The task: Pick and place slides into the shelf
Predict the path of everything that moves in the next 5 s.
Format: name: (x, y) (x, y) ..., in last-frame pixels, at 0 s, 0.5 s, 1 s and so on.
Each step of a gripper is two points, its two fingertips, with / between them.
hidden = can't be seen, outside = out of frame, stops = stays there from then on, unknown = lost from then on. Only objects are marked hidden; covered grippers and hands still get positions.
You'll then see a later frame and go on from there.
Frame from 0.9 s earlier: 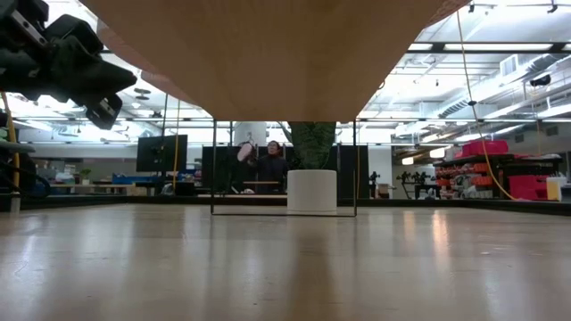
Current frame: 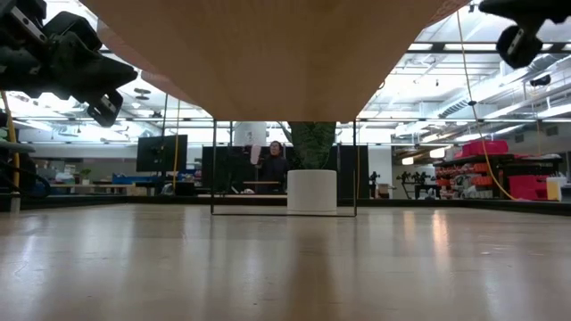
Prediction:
robot's right gripper: (480, 5)/(480, 5) (481, 37)/(481, 37) (466, 42)/(466, 42) (456, 66)/(456, 66) (458, 58)/(458, 58) (463, 64)/(462, 65) stops

